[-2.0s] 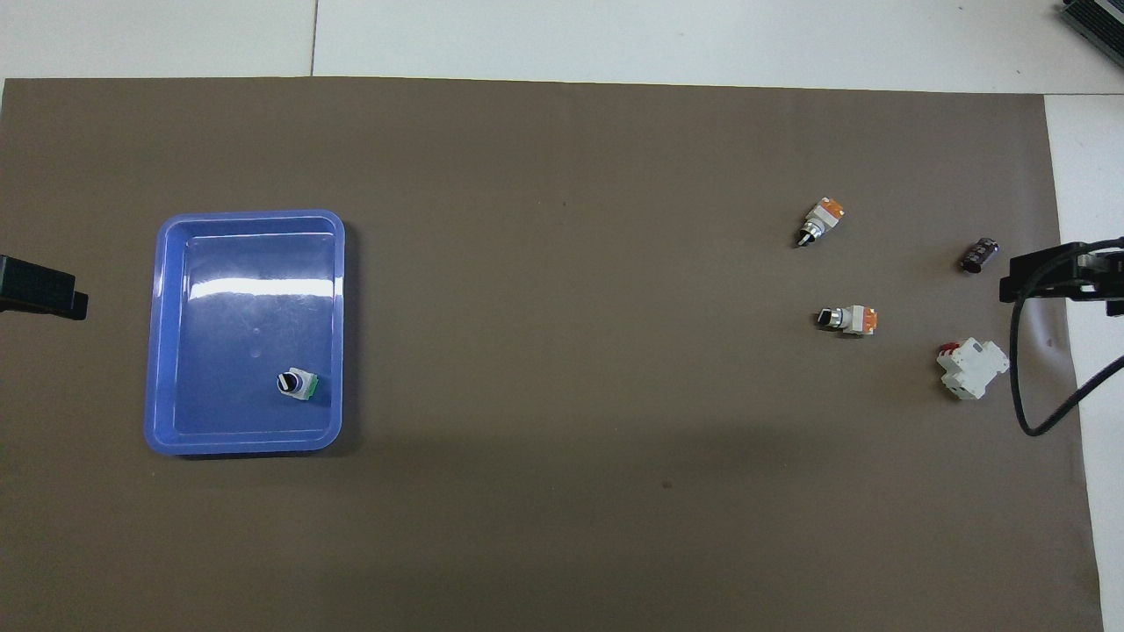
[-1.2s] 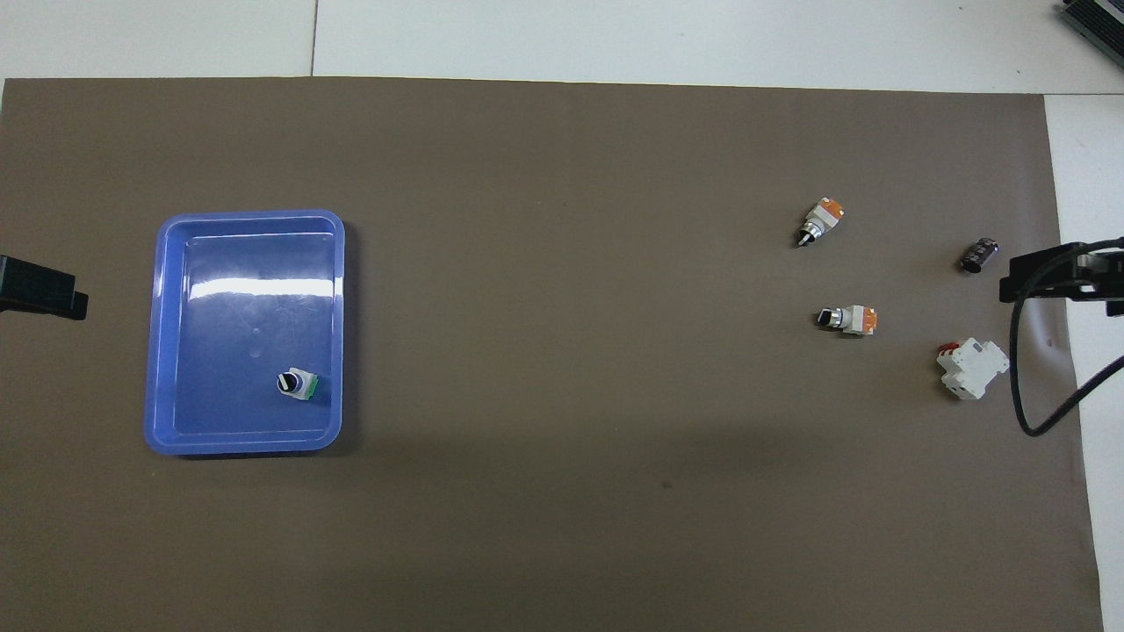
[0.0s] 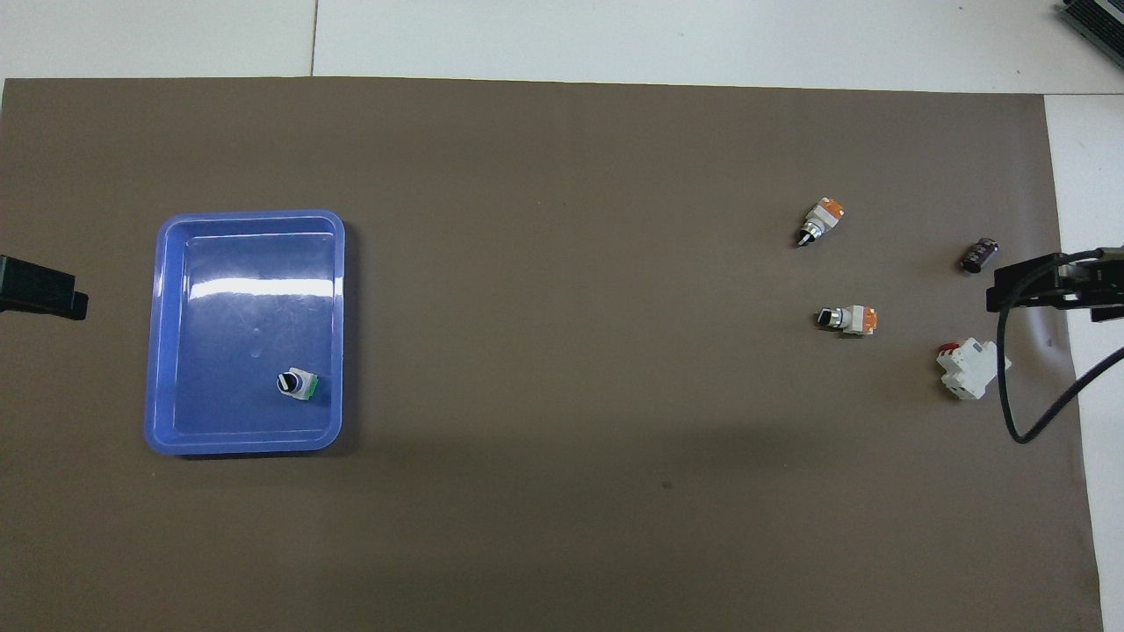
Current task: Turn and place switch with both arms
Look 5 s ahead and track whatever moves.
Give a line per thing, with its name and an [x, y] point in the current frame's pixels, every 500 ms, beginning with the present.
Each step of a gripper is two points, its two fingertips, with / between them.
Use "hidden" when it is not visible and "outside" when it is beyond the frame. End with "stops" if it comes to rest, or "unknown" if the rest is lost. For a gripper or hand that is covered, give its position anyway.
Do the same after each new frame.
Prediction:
white selector switch with orange base: [848, 320] [848, 320] [848, 320] [848, 320] [848, 320] [848, 320] [848, 321] [844, 326] [764, 299] [686, 267] [599, 281]
robot's right gripper: [1104, 310]/[1002, 303] [1026, 297]/[943, 312] [943, 278]/[905, 339] [905, 303]/[899, 366] [886, 294]/[884, 356] [875, 298]/[874, 356] [869, 306]/[869, 351] [860, 314]/[860, 341] [778, 291]/[779, 319] [697, 248]/[695, 283] [603, 274]/[599, 312]

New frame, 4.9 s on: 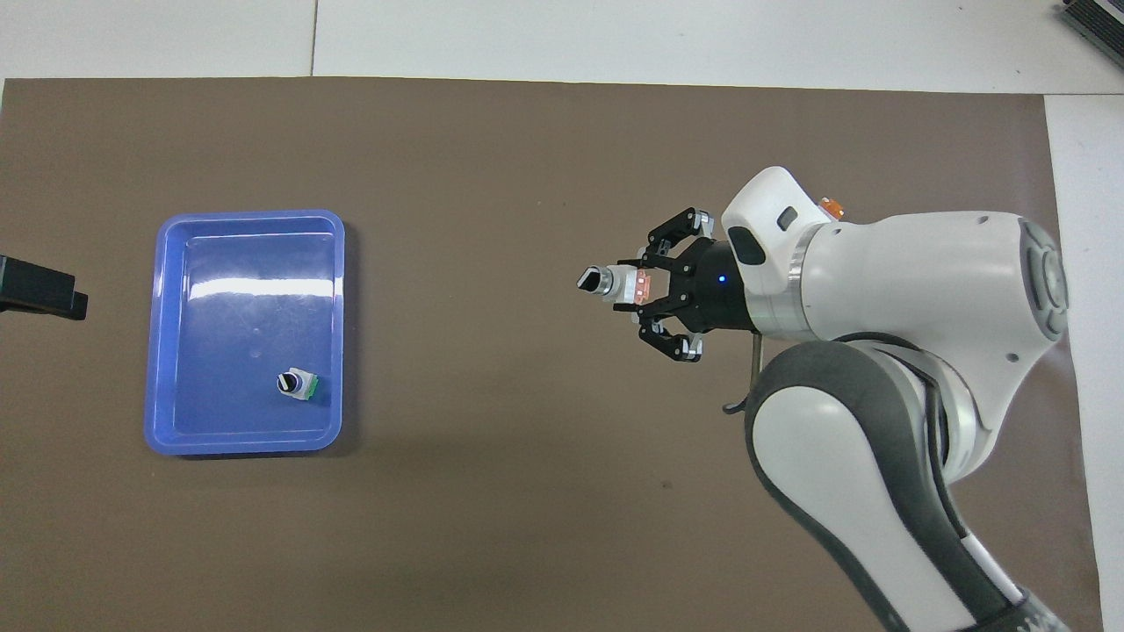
white selector switch with orange base: [616, 283] [549, 277] [512, 267] [506, 262] [506, 261] [504, 256] [502, 256] [502, 257] [490, 269] stops
robot's left gripper: [72, 306]/outside [72, 306]/outside [72, 306]/outside [72, 306]/outside [72, 306]/outside [72, 306]/outside [72, 306]/outside [73, 306]/outside [105, 307]/[4, 305] [212, 295]/[137, 296] [337, 273]/[273, 258]
robot's right gripper: [628, 266]/[625, 304] [545, 256]/[537, 296] [524, 249]/[513, 291] [519, 243]/[507, 286] [518, 241]/[506, 285] [517, 238]/[505, 282] [517, 238]/[504, 282] [516, 238]/[503, 282] [504, 246]/[492, 291] stops

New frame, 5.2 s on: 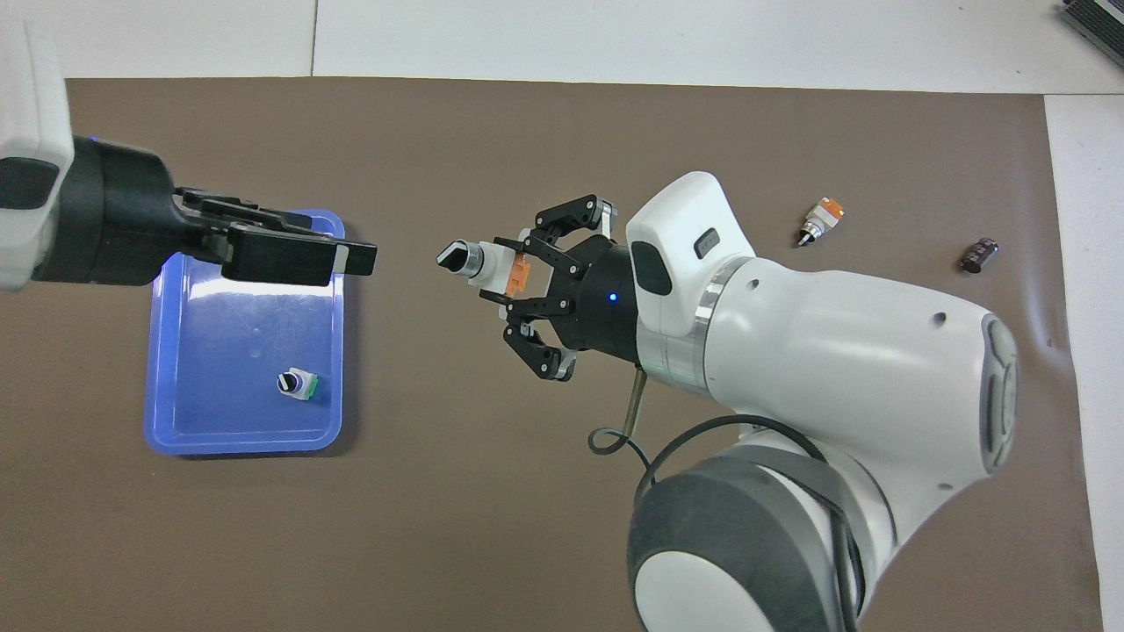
white selector switch with orange base: [485, 265] [485, 265] [485, 267] [473, 282] stops
robot's left gripper: [358, 257]/[300, 231] [395, 251]/[361, 223] [417, 239]/[386, 204] [447, 281]/[422, 241] [439, 288]/[425, 263] [438, 286]/[425, 263] [429, 286]/[414, 258] [429, 286]/[412, 255] [434, 292]/[417, 262] [427, 278]/[422, 271] [425, 280]/[419, 277]
robot's right gripper: [499, 246]/[487, 290] [499, 246]/[486, 291] [494, 249]/[482, 294] [484, 260]/[473, 305] stops

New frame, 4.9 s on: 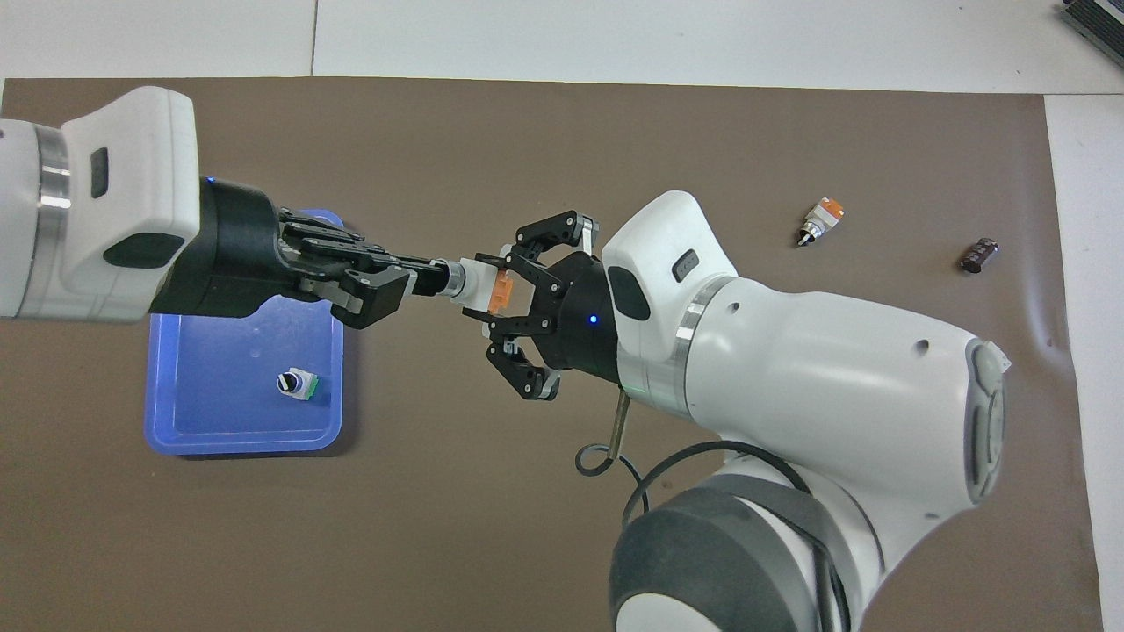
white selector switch with orange base: [469, 284] [462, 291] [460, 299] [460, 300] [460, 300] [458, 300] [457, 302] [448, 313] [393, 326] [358, 340] [273, 356]
robot's left gripper: [426, 280]/[420, 276] [421, 285]/[414, 284] [417, 292]/[410, 296] [415, 290]/[410, 298] [413, 289]/[409, 299] [412, 288]/[409, 299] [410, 291]/[407, 302] [396, 304]/[393, 316] [348, 293]/[344, 302] [301, 358]/[295, 363] [252, 354]/[245, 356]
robot's right gripper: [480, 262]/[469, 308] [475, 267]/[465, 313] [472, 275]/[461, 321] [471, 275]/[461, 322] [470, 275]/[460, 322] [470, 275]/[459, 322] [476, 267]/[463, 323] [514, 228]/[486, 329] [646, 150]/[602, 243] [739, 123]/[687, 208] [801, 157]/[732, 210]

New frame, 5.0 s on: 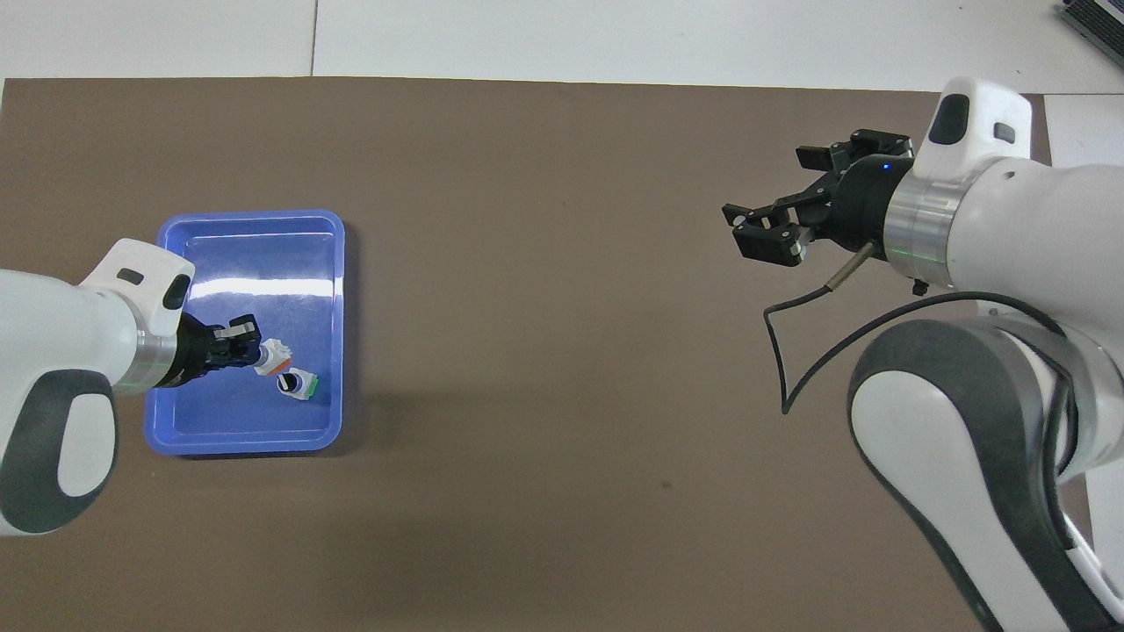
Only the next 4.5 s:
white selector switch with orange base: [270, 356] [257, 346] [255, 373] stops
robot's left gripper: [251, 353]/[245, 356] [235, 351]/[229, 353] [244, 379]/[237, 380] [254, 344]/[215, 354] [193, 307]/[120, 301] [120, 270]/[21, 253] [102, 270]/outside [102, 291]/outside [105, 313]/outside [107, 318]/outside
robot's right gripper: [802, 159]/[733, 211] [946, 201]/[865, 214] outside/[1029, 275] outside/[1048, 298] outside/[1041, 303] outside/[1036, 308] outside/[1026, 308] stops

